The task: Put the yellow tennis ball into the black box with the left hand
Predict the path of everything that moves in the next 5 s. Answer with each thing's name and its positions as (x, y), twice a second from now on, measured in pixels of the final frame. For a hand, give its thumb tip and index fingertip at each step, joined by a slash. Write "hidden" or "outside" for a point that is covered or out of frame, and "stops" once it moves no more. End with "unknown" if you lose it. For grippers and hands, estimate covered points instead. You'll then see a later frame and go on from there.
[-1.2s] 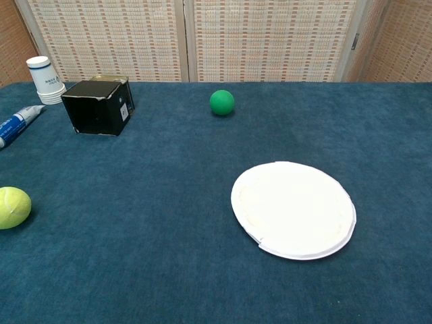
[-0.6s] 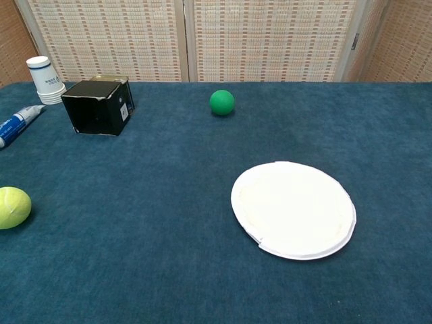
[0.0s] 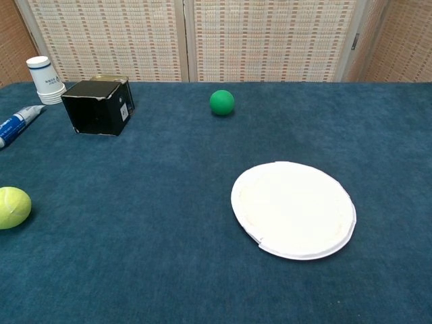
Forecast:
yellow tennis ball: (9, 208) (9, 208) (9, 208) (9, 208) (9, 208) (16, 200) (29, 185) (40, 170) (50, 159) (72, 140) (102, 113)
left robot hand: outside outside outside outside outside (24, 232)/(5, 236) (43, 215)/(23, 221) (46, 200)/(26, 206) (52, 187)/(33, 190) (74, 169)/(65, 157) (99, 148)/(107, 113)

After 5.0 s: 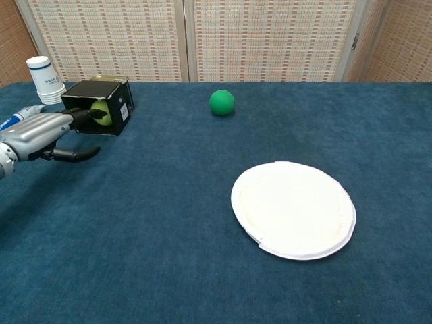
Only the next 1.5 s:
left robot hand: (99, 148)/(107, 113) (98, 159)/(107, 127) (97, 161)/(106, 129) outside

